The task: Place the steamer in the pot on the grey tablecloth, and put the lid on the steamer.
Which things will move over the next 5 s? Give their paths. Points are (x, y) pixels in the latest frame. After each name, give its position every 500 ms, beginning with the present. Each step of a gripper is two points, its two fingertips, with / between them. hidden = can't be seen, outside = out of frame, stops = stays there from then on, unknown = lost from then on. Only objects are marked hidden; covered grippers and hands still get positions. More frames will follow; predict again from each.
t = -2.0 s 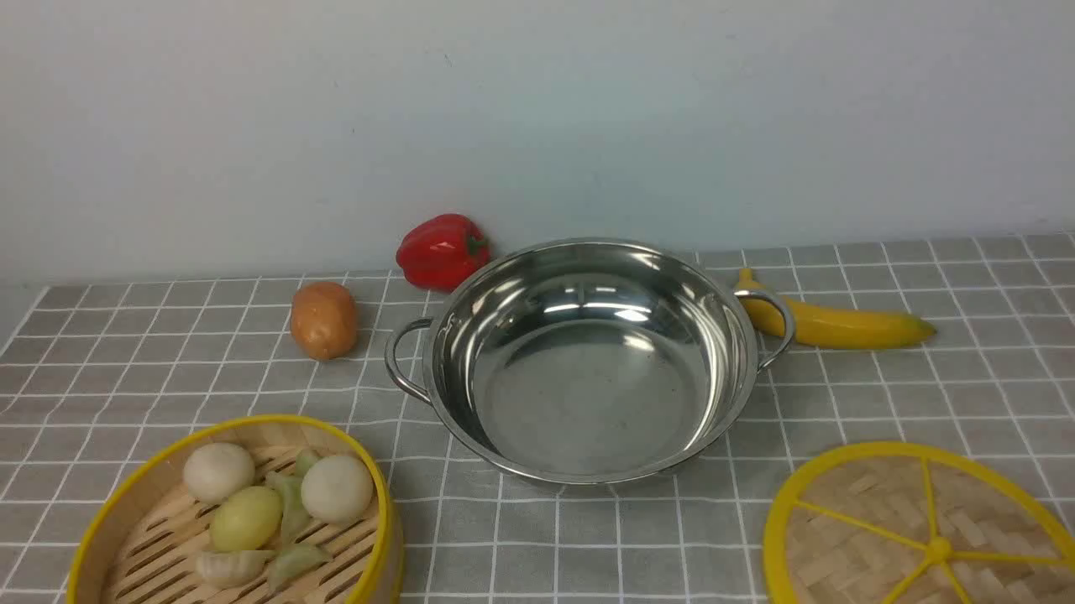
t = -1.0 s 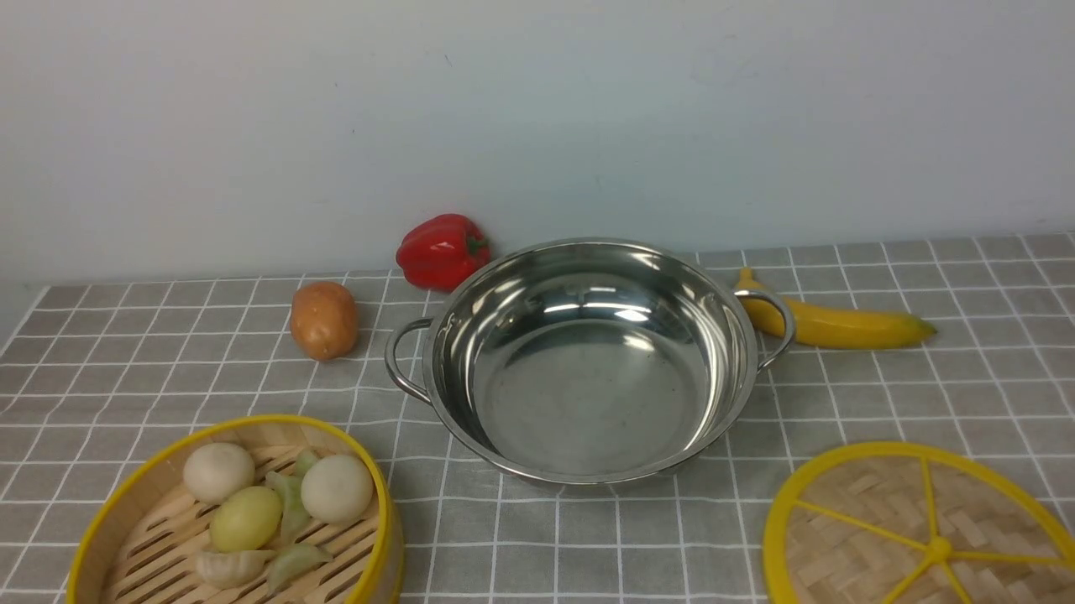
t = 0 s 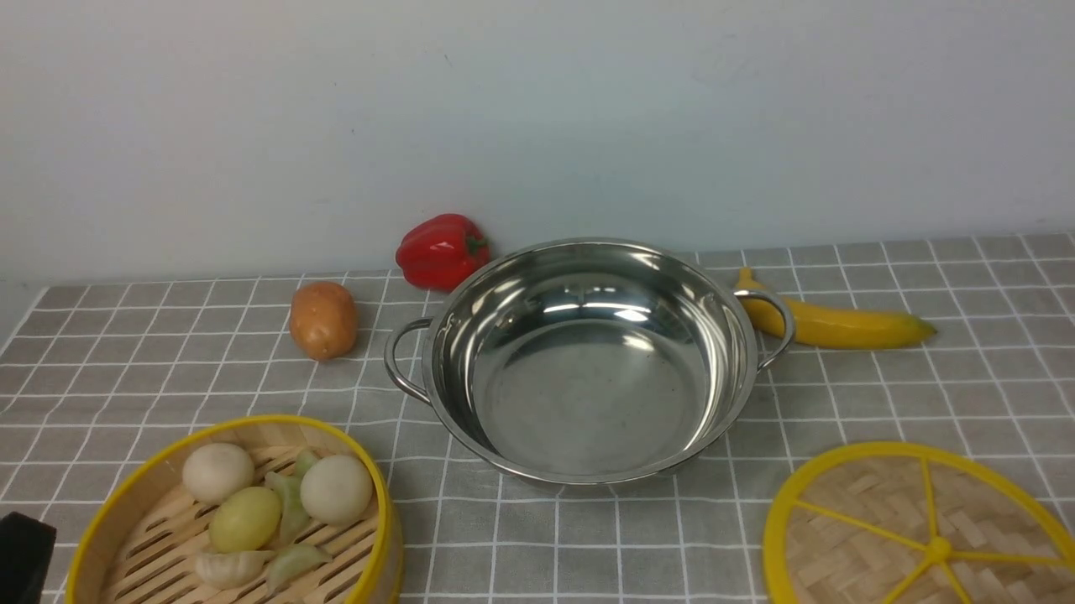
yellow-rimmed bamboo steamer with dumplings: (235, 549) (235, 549) (235, 549) (235, 549) (235, 549) (235, 549) (236, 548) (238, 544) (240, 539) (237, 537) (166, 507)
robot's left gripper: (12, 544)/(30, 528) outside/(18, 580) (284, 511)/(313, 511) (307, 506)/(337, 509) (331, 538)/(364, 549) (376, 550)/(407, 560) (361, 532)/(392, 540) (364, 553)/(395, 560) (382, 549)/(399, 553) (387, 555)/(393, 556) (307, 531)/(316, 534)

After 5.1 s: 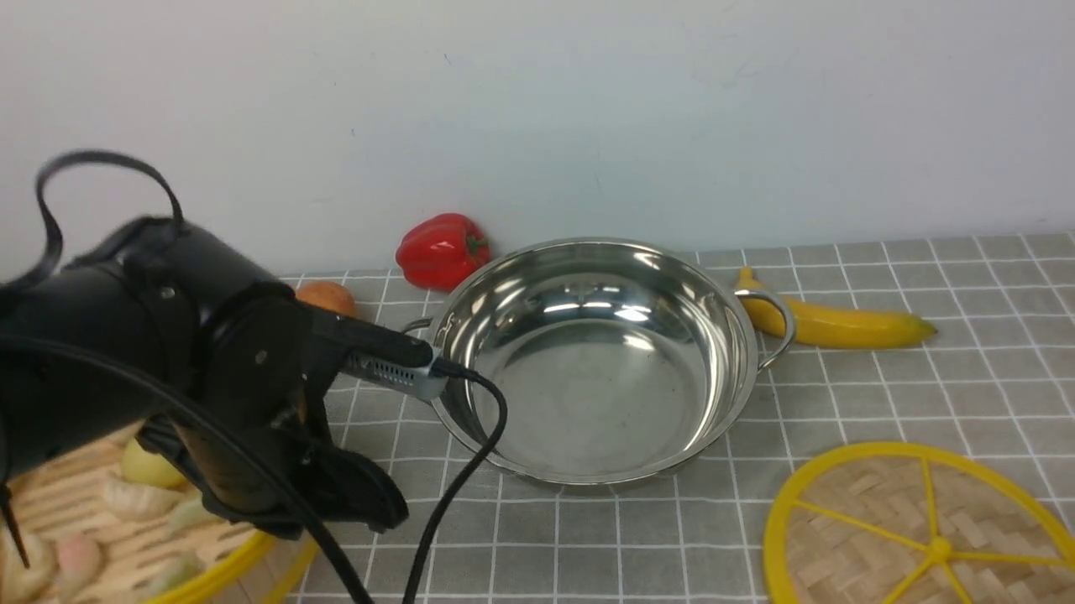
yellow-rimmed bamboo steamer with dumplings: (148, 500) (185, 315) (335, 286) (486, 257) (554, 268) (568, 306) (580, 338) (587, 355) (590, 361) stops
robot's left gripper: (289, 518)/(298, 521) (313, 339)/(322, 345) (439, 346)/(445, 354) (558, 355)/(561, 364) (609, 353)/(611, 362) (616, 382)/(618, 390) (621, 419)/(624, 427) (632, 438)/(635, 446) (631, 438)/(634, 446) (627, 417)/(640, 453) (618, 419)/(632, 460)

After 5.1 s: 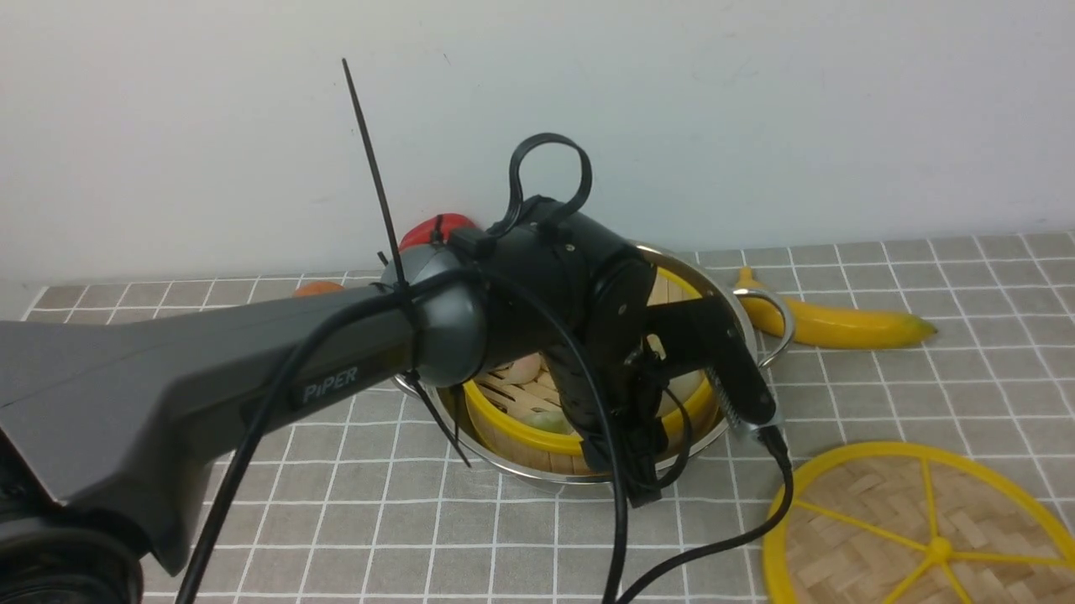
robot's left gripper: (617, 420)/(631, 461) (622, 389)/(638, 431) (610, 287)/(629, 325) (529, 27)/(555, 62) outside/(233, 5) outside outside outside outside stops

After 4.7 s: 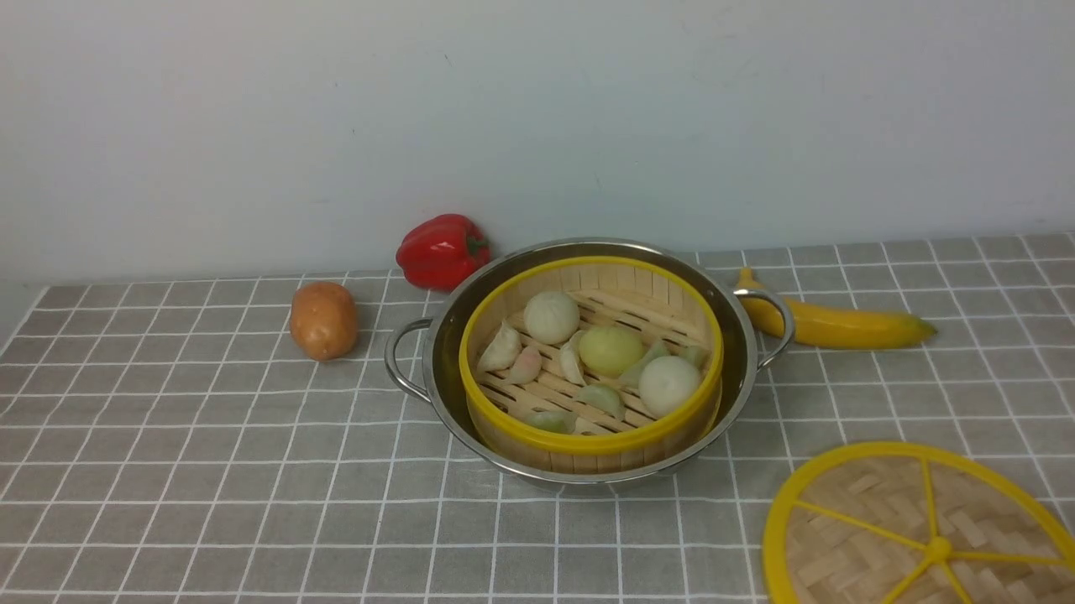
robot's right gripper: outside outside outside outside outside outside (1000, 579)/(1025, 542) (973, 587)/(1001, 559) (962, 555)/(988, 533) (937, 554)/(961, 531) (930, 559)/(952, 536)

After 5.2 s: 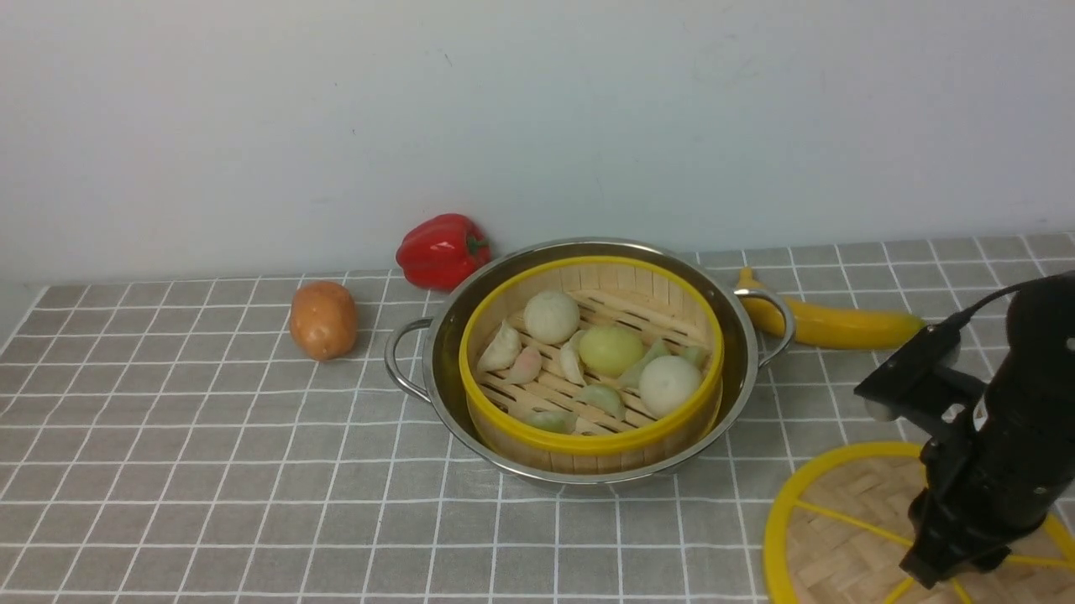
yellow-rimmed woven bamboo lid: (932, 559) (946, 564) (920, 532) (831, 416) (785, 430) (685, 411) (652, 294) (638, 300) (616, 297) (597, 282) (598, 306)
robot's right gripper: (933, 569)/(953, 549) (949, 568)/(961, 553) (948, 528)/(955, 510) (856, 384)/(863, 366) (834, 389)/(839, 368) (747, 441)/(750, 417) (692, 207)/(702, 186) (667, 252)/(679, 236) (640, 281)/(650, 264) (616, 266)/(624, 250) (610, 283)/(617, 267)

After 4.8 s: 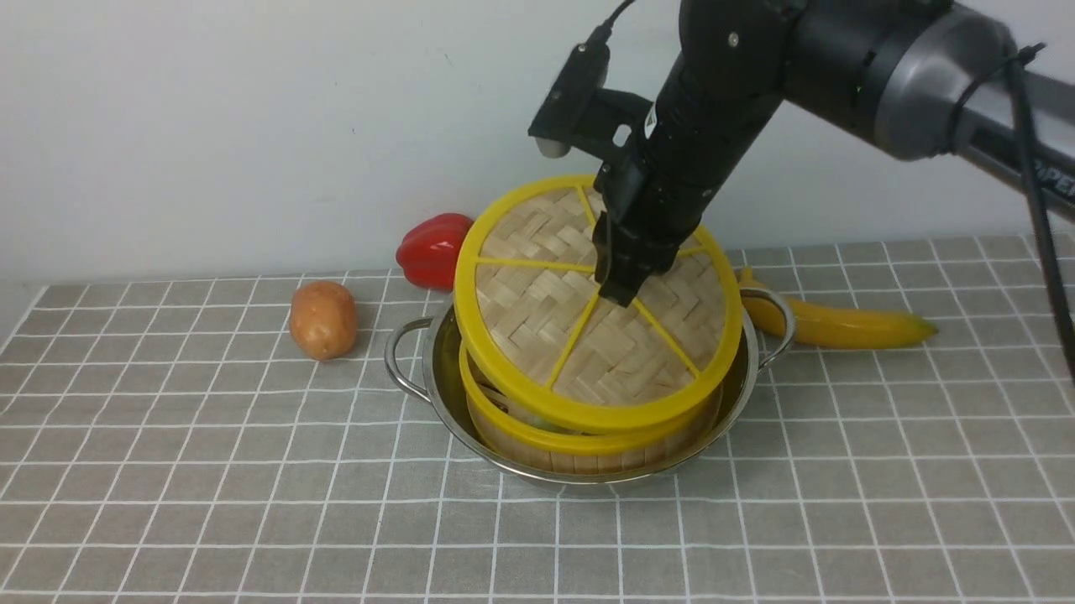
yellow-rimmed woven bamboo lid: (598, 304) (598, 309) (597, 317) (589, 319) (581, 317) (580, 295) (559, 218) (573, 208) (615, 263) (608, 329) (609, 332)
robot's right gripper: (610, 280)/(619, 264) (610, 283)/(618, 267) (609, 298)/(615, 282) (599, 294)/(604, 278) (586, 290)/(590, 273) (597, 290)/(601, 273) (576, 206)/(583, 188) (587, 185)/(600, 171) (629, 233)/(646, 221) (615, 299)/(624, 282) (623, 302)/(624, 283)

